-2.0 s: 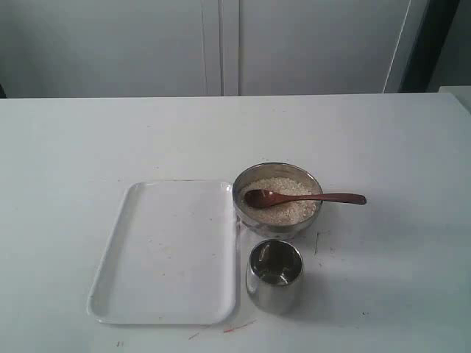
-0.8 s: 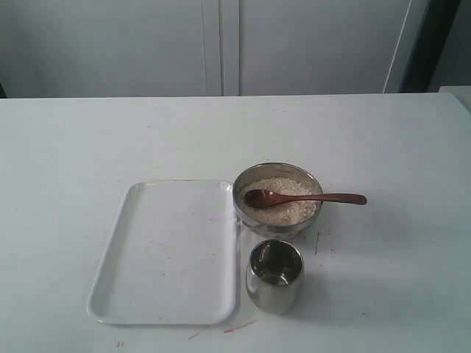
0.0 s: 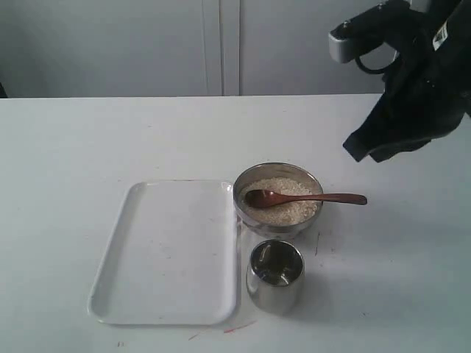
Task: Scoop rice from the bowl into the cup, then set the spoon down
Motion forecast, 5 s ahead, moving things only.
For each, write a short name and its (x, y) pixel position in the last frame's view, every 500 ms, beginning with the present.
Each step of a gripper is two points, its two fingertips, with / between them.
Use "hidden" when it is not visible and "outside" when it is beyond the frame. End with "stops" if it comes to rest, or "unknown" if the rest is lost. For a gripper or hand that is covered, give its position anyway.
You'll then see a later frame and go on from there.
brown wooden spoon: (302, 198) (302, 198) (302, 198) (302, 198) (302, 198) (302, 198) (302, 198) (302, 198) (302, 198) (302, 198) (307, 189)
robot's right gripper: (375, 156)/(376, 156) (393, 162)/(393, 162) (360, 189)/(369, 168) (351, 217)/(355, 182) (341, 207)/(342, 172) (340, 227)/(341, 194) (338, 222)/(339, 197) (337, 222)/(338, 198) (336, 229)/(337, 209) (333, 222)/(335, 202) (337, 213)/(338, 204)

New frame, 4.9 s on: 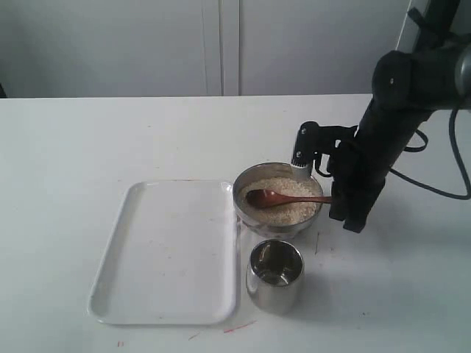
brown wooden spoon: (303, 199) (322, 146) (334, 150) (319, 177) (313, 185) (313, 182) hidden (320, 188) (319, 190) (316, 198) (313, 196)
robot's right gripper: (336, 219)/(337, 210) (342, 180)/(350, 174) (383, 182)/(391, 169) (365, 188)/(365, 175) (359, 185)/(358, 173) (356, 183)/(356, 171) (355, 188)/(356, 176) (359, 189)/(360, 177) (357, 199)/(358, 188) (353, 215)/(356, 204) (353, 212)/(356, 201)

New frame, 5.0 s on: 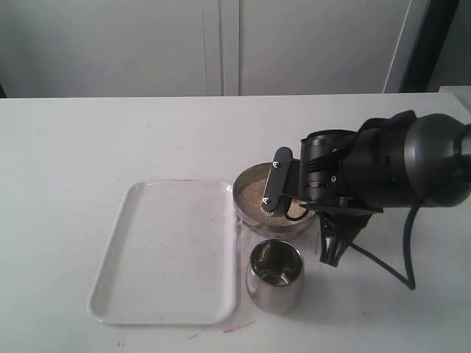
brown wooden spoon: (313, 196) (313, 201) (307, 207) (316, 185) (372, 149) (383, 236) (370, 279) (355, 284) (338, 266) (332, 248) (333, 248)
robot's right gripper: (353, 212)/(356, 201) (351, 225)/(354, 214) (327, 232)/(331, 221) (345, 216)/(352, 208) (405, 196)/(416, 187) (433, 306)/(444, 294) outside/(431, 345) (410, 334)/(418, 319) (391, 302)/(395, 287) (383, 273)/(386, 258) (377, 262)/(379, 247)

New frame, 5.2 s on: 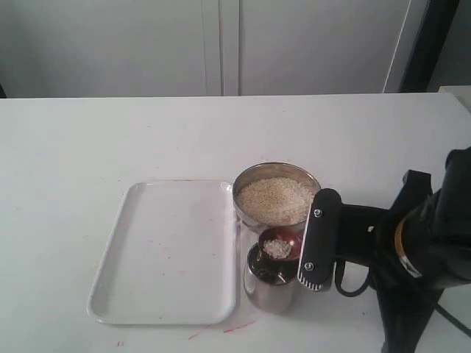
brown wooden spoon: (335, 253) (330, 232) (331, 223) (329, 218) (332, 220) (340, 221) (343, 214) (341, 203) (339, 192) (342, 195) (345, 193)
robot's right gripper: (381, 276)/(383, 261) (373, 240)/(373, 225) (372, 224)/(371, 210) (369, 215)/(368, 201) (373, 221)/(372, 207) (382, 221)/(381, 206) (383, 215)/(381, 200) (382, 196)/(379, 181) (381, 176)/(378, 162) (389, 194)/(385, 179) (388, 193)/(384, 178)

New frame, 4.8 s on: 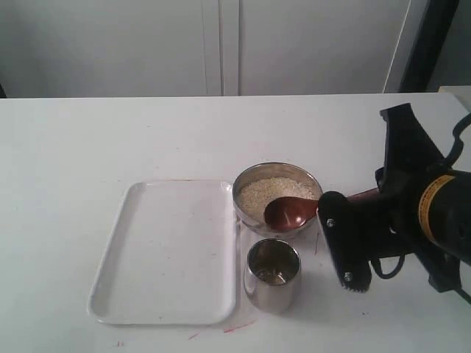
brown wooden spoon: (344, 203) (346, 179) (282, 184) (219, 188) (180, 201) (179, 226) (176, 227) (180, 233) (171, 228) (166, 226) (172, 229)
robot's right gripper: (390, 191)/(385, 176) (396, 193)/(400, 178) (359, 288)/(375, 282) (192, 203)/(207, 203) (161, 245)/(174, 244) (168, 267)/(181, 266) (166, 263)/(178, 263) (174, 270)/(186, 269) (160, 264)/(172, 264) (156, 264)/(169, 265) (164, 264)/(176, 264)

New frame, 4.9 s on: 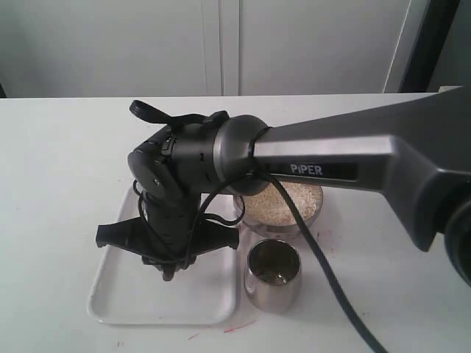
brown wooden spoon: (171, 229) (173, 228) (169, 243) (167, 250) stops
robot's right gripper: (163, 265)/(175, 265) (164, 264)/(177, 264) (161, 263)/(177, 262) (192, 236)/(206, 229) (295, 200)/(303, 194) (462, 292)/(467, 280) outside (439, 139)/(447, 130) outside outside outside

